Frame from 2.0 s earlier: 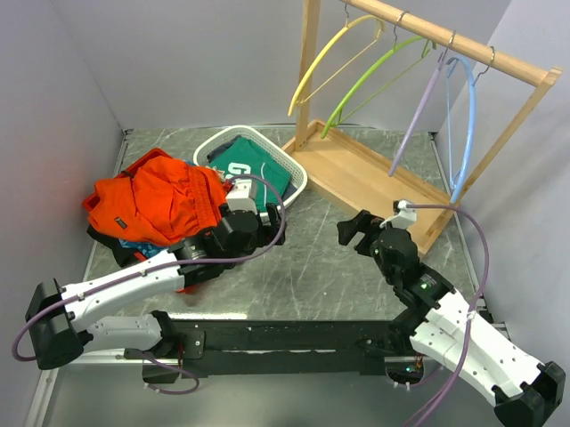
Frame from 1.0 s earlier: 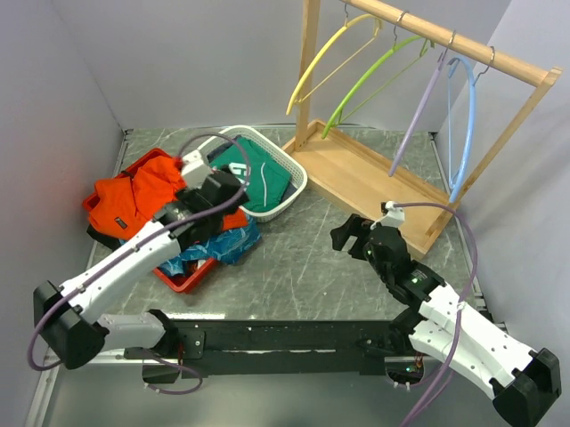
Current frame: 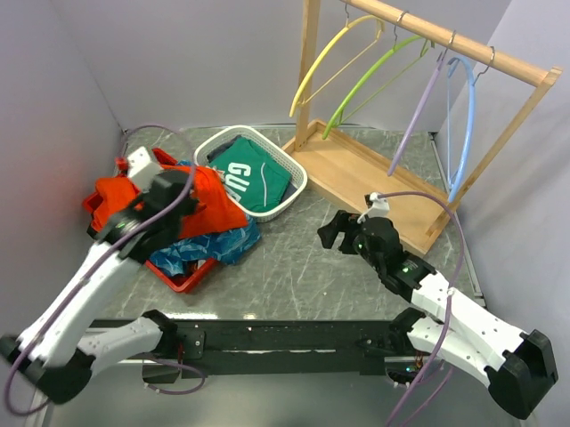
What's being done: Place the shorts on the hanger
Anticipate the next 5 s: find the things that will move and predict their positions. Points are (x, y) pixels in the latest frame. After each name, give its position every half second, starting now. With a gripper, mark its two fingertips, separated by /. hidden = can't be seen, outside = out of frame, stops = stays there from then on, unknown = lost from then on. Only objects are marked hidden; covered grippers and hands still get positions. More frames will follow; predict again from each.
orange shorts: (172, 202) (183, 209) (189, 206) (192, 206) (193, 206) (194, 207) (201, 214) (236, 208) (260, 203) (266, 248) (273, 254)
robot's left gripper: (184, 194)/(184, 194) (195, 165)/(195, 165) (187, 140)/(187, 140) (196, 134)/(196, 134) (197, 135)/(197, 135) (200, 135)/(200, 136) (199, 147)/(199, 148) (194, 182)/(195, 183) (197, 157)/(198, 157) (232, 212)/(233, 212) (225, 215)/(249, 211)
robot's right gripper: (320, 230)/(344, 233) (293, 216)/(316, 214) (248, 224)/(270, 219) (243, 231)/(263, 227) (246, 241)/(265, 235) (236, 240)/(254, 234) (251, 231)/(251, 231) (326, 172)/(326, 172) (356, 127)/(356, 127) (311, 208)/(311, 208) (307, 242)/(307, 242)

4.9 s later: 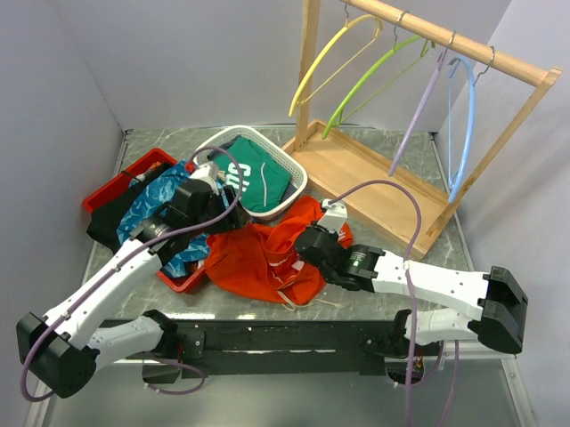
yellow hanger: (335, 57) (335, 57) (335, 57) (335, 57) (336, 56) (338, 53) (338, 48) (333, 43) (320, 56) (280, 109) (242, 177)
robot's left gripper: (227, 219)/(248, 216) (241, 134)/(265, 135) (275, 108)/(291, 113) (286, 77)/(304, 85) (298, 85)/(311, 91) (308, 88)/(315, 91) (311, 84)/(313, 85) (306, 81)/(308, 82) (292, 95)/(294, 96) (245, 143)/(247, 144) (189, 228)/(191, 229)
robot's right gripper: (306, 241)/(306, 241) (308, 247)/(308, 247) (307, 248)/(307, 248) (306, 249)/(306, 249) (306, 249)/(306, 249) (307, 250)/(307, 250) (307, 251)/(307, 251) (306, 250)/(306, 250) (308, 250)/(308, 250) (311, 249)/(311, 249) (320, 237)/(320, 237)

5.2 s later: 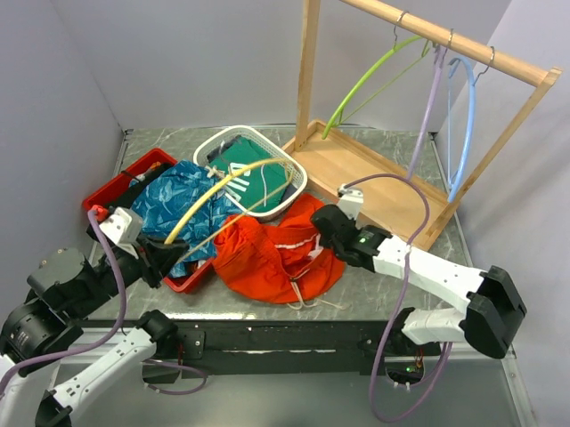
orange shorts: (280, 252) (290, 250) (290, 249) (288, 246) (284, 240) (281, 232) (280, 229) (284, 235) (287, 238) (289, 240) (290, 242)
yellow hanger: (232, 199) (252, 229) (260, 239) (259, 237) (245, 217) (233, 204) (232, 201) (248, 209) (256, 213) (264, 217) (273, 229)
green hanger: (374, 80) (382, 83) (390, 88) (386, 85) (375, 80) (377, 79) (375, 76) stops
purple hanger: (427, 108) (429, 104) (425, 102) (418, 99) (388, 90) (390, 88) (389, 82) stops
blue hanger: (461, 123) (461, 123) (461, 123) (461, 123) (461, 123) (461, 123) (461, 123) (457, 121) (452, 117) (448, 113) (448, 109)
robot's left gripper: (187, 242)/(189, 243) (204, 266)/(205, 268) (205, 269)/(207, 271) (208, 269)/(209, 271) (199, 257)/(200, 258) (194, 251)/(196, 252) (202, 247)/(203, 249) (214, 254)/(215, 255) (217, 255)/(218, 257) (223, 252)/(224, 253) (229, 254)/(229, 256)
robot's right gripper: (329, 233)/(329, 233) (339, 230)/(339, 230) (339, 227)/(339, 227) (328, 210)/(328, 210) (301, 187)/(301, 187) (273, 168)/(273, 168) (270, 160)/(277, 159) (275, 175)/(293, 174) (319, 201)/(340, 200) (311, 189)/(332, 185) (333, 224)/(352, 221)

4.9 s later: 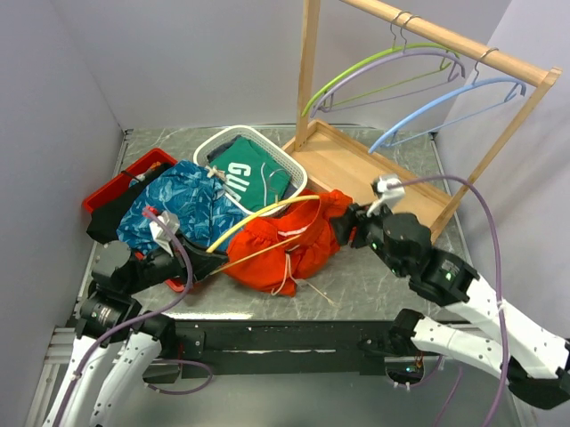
orange shorts: (289, 242) (293, 244) (292, 244) (291, 246) (295, 249) (309, 264) (324, 279) (330, 285) (327, 283) (326, 282) (322, 280)
yellow hanger: (271, 228) (280, 232) (284, 233) (284, 236) (287, 239) (290, 249) (295, 257) (302, 240) (305, 212) (303, 205) (302, 199)
blue hanger: (448, 109) (449, 109) (447, 109) (447, 110) (448, 113) (448, 115) (447, 117) (448, 119) (448, 120) stops
robot's left gripper: (227, 255)/(228, 256) (238, 251)/(239, 253) (242, 251)/(243, 253) (241, 256)/(242, 257) (242, 256)/(243, 258) (245, 266)/(245, 269) (247, 264)/(247, 265) (228, 217)/(242, 227) (230, 230)/(240, 225) (265, 247)/(290, 242) (290, 270)/(290, 270)
robot's right gripper: (331, 218)/(351, 213) (349, 234)/(370, 235) (340, 225)/(361, 223) (334, 228)/(356, 222) (334, 225)/(353, 216) (337, 249)/(352, 234) (341, 256)/(341, 256) (347, 250)/(348, 250) (356, 237)/(357, 236) (352, 233)/(353, 233) (348, 242)/(349, 242)

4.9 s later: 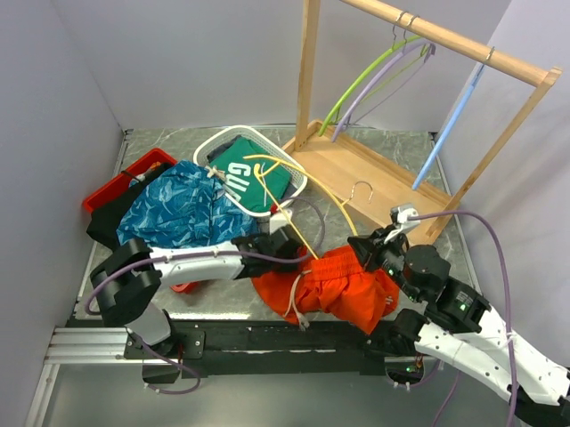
orange shorts: (326, 283) (313, 272) (297, 276) (289, 282) (290, 283) (289, 283) (286, 283) (286, 283) (286, 283) (285, 282) (280, 272)
yellow hanger: (305, 205) (291, 186) (269, 193) (256, 204) (254, 205) (254, 204) (254, 202) (254, 202) (254, 203) (260, 199) (271, 194)
robot's left gripper: (289, 260)/(296, 261) (263, 248)/(263, 248) (212, 244)/(212, 244) (207, 266)/(207, 266) (197, 272)/(203, 263) (200, 260)/(216, 248) (206, 250)/(221, 244) (211, 249)/(226, 244) (212, 255)/(220, 252) (212, 245)/(212, 245) (205, 219)/(205, 219)
robot's right gripper: (349, 237)/(350, 237) (341, 228)/(342, 228) (315, 206)/(316, 205) (296, 231)/(297, 231) (294, 234)/(295, 234) (293, 233)/(295, 233) (293, 232)/(294, 232) (293, 232)/(294, 232) (293, 233)/(294, 233) (302, 229)/(303, 229) (314, 231)/(316, 231)

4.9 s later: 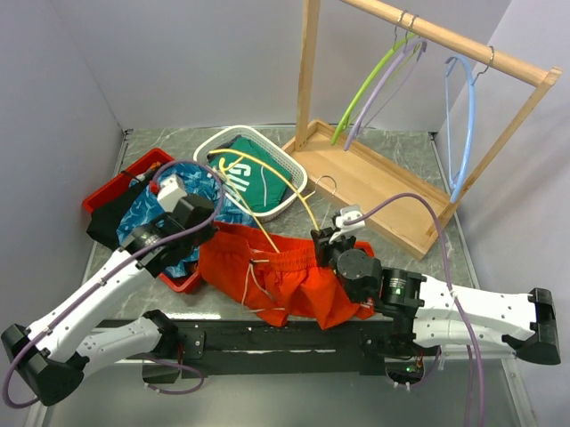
orange shorts: (281, 274) (274, 260) (270, 256) (266, 253) (258, 250) (252, 249) (247, 247) (244, 246) (243, 246) (247, 244) (256, 243)
yellow hanger: (269, 197) (280, 182) (269, 189) (257, 197) (249, 201) (244, 201) (240, 201) (238, 200) (238, 199) (245, 198) (261, 196)
robot's left gripper: (208, 224)/(208, 224) (189, 193)/(189, 193) (186, 180)/(186, 180) (181, 169)/(181, 169) (172, 164)/(172, 164) (163, 163)/(163, 163) (162, 160)/(162, 160) (152, 160)/(152, 160) (152, 163)/(152, 163) (177, 147)/(177, 147) (219, 146)/(219, 146)
robot's right gripper: (314, 230)/(315, 230) (326, 222)/(327, 222) (317, 225)/(318, 225) (313, 229)/(314, 228) (306, 230)/(307, 229) (303, 231)/(305, 230) (303, 229)/(304, 228) (301, 229)/(302, 229) (303, 227)/(305, 226) (306, 223)/(307, 223) (321, 213)/(322, 212)

